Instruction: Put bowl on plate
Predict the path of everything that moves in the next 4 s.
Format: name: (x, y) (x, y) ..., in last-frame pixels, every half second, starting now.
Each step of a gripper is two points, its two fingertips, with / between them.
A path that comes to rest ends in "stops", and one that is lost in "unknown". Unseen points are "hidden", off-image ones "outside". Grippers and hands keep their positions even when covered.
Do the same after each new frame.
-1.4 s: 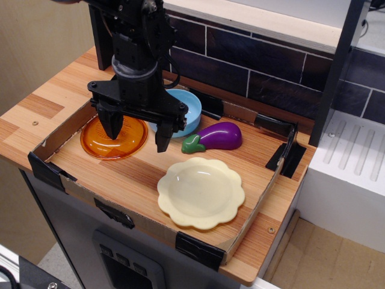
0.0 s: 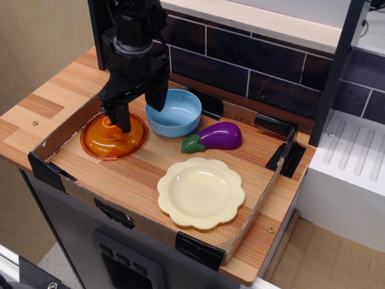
light blue bowl: (174, 113) (174, 113) (175, 110) (181, 105) (191, 132) (201, 176) (205, 185) (200, 183) (198, 184)
black robot gripper: (126, 132)/(159, 111) (149, 134)/(169, 120) (160, 132)/(168, 124) (159, 127)/(167, 118) (159, 151)/(171, 144) (162, 190)/(175, 187) (166, 199)/(178, 196) (161, 194)/(174, 191) (153, 190)/(192, 185)

